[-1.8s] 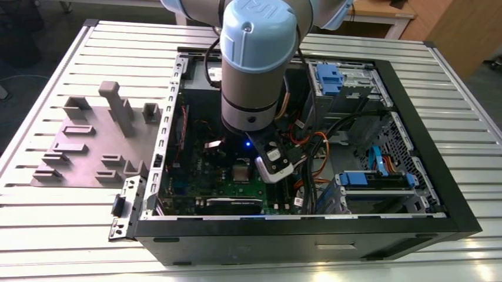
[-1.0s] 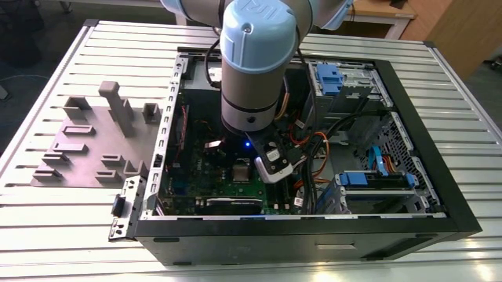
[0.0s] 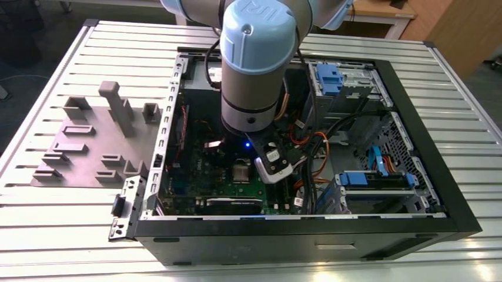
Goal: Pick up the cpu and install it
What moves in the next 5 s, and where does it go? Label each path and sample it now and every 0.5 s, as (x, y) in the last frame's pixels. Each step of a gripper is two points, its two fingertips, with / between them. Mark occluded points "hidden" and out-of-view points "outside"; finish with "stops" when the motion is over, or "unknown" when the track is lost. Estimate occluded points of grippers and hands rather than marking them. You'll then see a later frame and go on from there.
gripper: (254, 176)/(235, 176) (255, 176)/(234, 176) (255, 176)/(234, 176) (255, 175)/(234, 176) (255, 174)/(234, 175) (256, 173)/(234, 174) (251, 174)/(238, 174) (247, 174)/(243, 174) stops

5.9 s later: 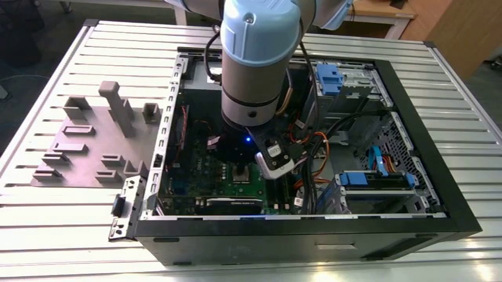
gripper: (244, 171)/(244, 171) (245, 171)/(243, 171) (250, 171)/(239, 172) (254, 172)/(235, 172) stops

